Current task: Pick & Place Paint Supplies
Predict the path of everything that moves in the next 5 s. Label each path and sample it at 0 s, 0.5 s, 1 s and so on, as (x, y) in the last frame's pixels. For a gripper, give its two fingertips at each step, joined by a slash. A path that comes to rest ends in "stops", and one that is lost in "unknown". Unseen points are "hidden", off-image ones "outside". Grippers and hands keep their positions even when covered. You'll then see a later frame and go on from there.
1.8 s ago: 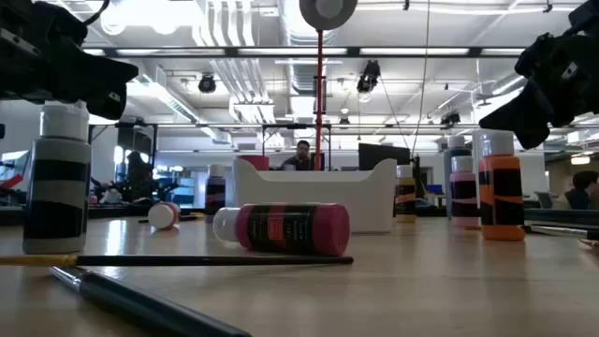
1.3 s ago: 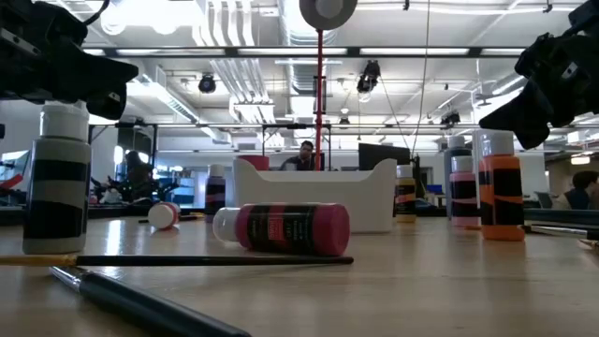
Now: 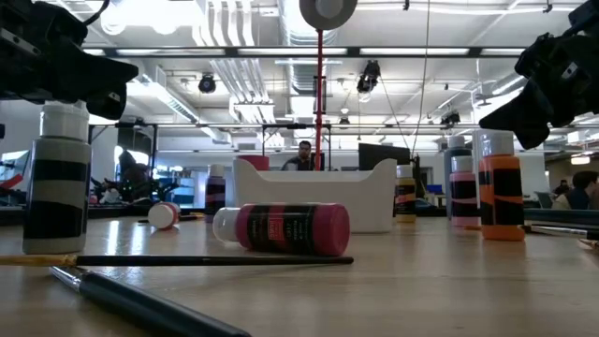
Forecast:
robot's right gripper: (481, 126)/(481, 126) (481, 126)/(481, 126) (481, 126)/(481, 126) (481, 126)/(481, 126) (481, 126)/(481, 126) (481, 126)/(481, 126) (468, 94)/(468, 94) (468, 35)/(468, 36) (472, 29)/(472, 29) (479, 41)/(479, 41) (468, 78)/(468, 78)

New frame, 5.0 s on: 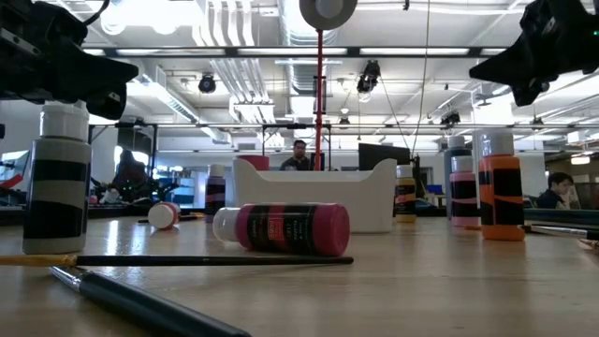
robot's right gripper: (468, 78)/(468, 78) (454, 82)/(454, 86) (436, 77)/(439, 84) (452, 99)/(460, 101) (468, 103)/(476, 105) (476, 87)/(486, 92) (465, 63)/(468, 69) (433, 32)/(430, 39) (441, 69)/(440, 71) (459, 75)/(459, 76) (482, 97)/(481, 98)

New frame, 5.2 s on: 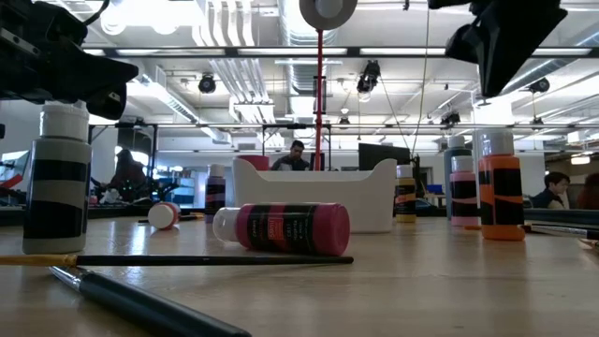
black-handled paintbrush: (588, 234) (588, 234) (588, 234) (588, 234) (588, 234) (588, 234) (588, 234) (584, 233) (553, 135) (471, 45) (367, 5)
robot's right gripper: (491, 94)/(490, 95) (506, 54)/(506, 54) (520, 79)/(520, 81) (523, 111)/(523, 119) (530, 163)/(531, 164) (543, 213)/(547, 210) (542, 247)/(551, 242) (535, 244)/(537, 243) (520, 159)/(521, 159) (408, 57)/(408, 57) outside

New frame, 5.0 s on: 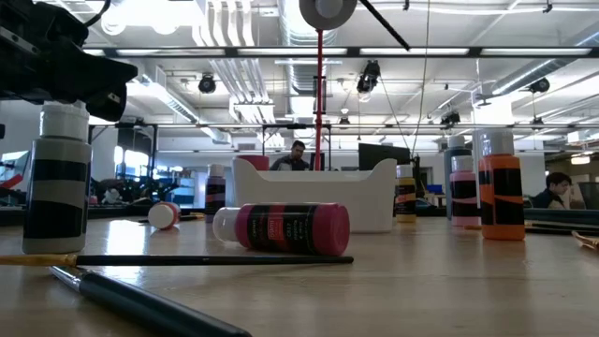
black-handled paintbrush: (367, 5) (320, 5) (303, 7) (272, 5) (255, 4) (253, 4) (254, 4) (254, 4) (251, 25) (251, 60) (252, 97)
robot's left gripper: (135, 85)/(134, 84) (139, 63)/(138, 62) (142, 24)/(141, 24) (171, 28)/(164, 13) (227, 4)/outside outside outside outside (253, 6)/(253, 5) (248, 62)/(249, 62) (258, 99)/(258, 99)
robot's right gripper: outside outside outside outside outside outside outside outside outside (375, 1)/(375, 9) (409, 4)/(409, 7)

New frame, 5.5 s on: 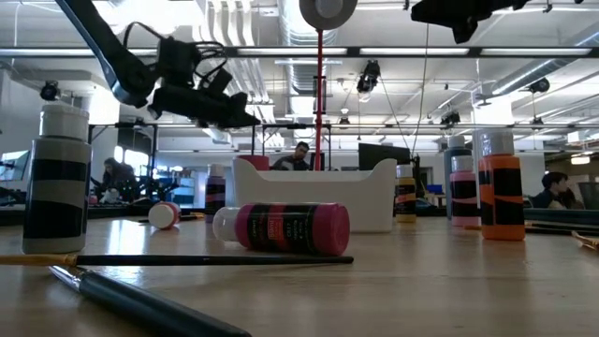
black-handled paintbrush: (254, 134) (254, 151) hidden hidden hidden hidden hidden hidden hidden hidden hidden
robot's left gripper: (255, 122)/(256, 122) (257, 141)/(257, 141) (255, 153)/(255, 152) (253, 154)/(256, 153) (257, 135)/(261, 134) (230, 99)/(233, 97) (192, 134)/(193, 136) (188, 176)/(184, 179) (197, 183)/(195, 185) (195, 190)/(193, 191) (190, 204)/(189, 205)
robot's right gripper: (412, 14)/(411, 19) (413, 16)/(412, 22) (412, 18)/(412, 21) (413, 18)/(412, 22) (413, 17)/(412, 23) (414, 22)/(413, 25) (413, 19)/(412, 23) (414, 21)/(413, 28) (416, 30)/(415, 34) stops

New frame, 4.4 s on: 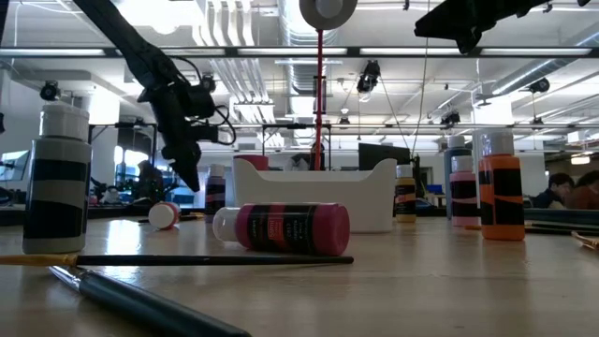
thin dark paintbrush: (202, 215) (202, 215) (202, 215) (202, 215) (202, 215) (205, 206) (218, 161) (231, 117) (235, 118) (235, 131) (242, 143)
robot's left gripper: (194, 187)/(193, 188) (191, 202)/(189, 203) (191, 209)/(189, 210) (194, 210)/(193, 211) (193, 211)/(193, 211) (190, 208)/(190, 208) (192, 157)/(192, 157) (200, 103)/(200, 103) (209, 103)/(209, 103) (216, 114)/(216, 114) (232, 125)/(232, 125)
robot's right gripper: (416, 29)/(415, 34) (416, 28)/(415, 36) (418, 32)/(416, 39) (418, 32)/(416, 39) (418, 31)/(416, 40) (418, 32)/(416, 38) (417, 33)/(416, 37) (415, 25)/(414, 32) (417, 28)/(415, 37) (415, 35)/(413, 43) (414, 42)/(413, 47)

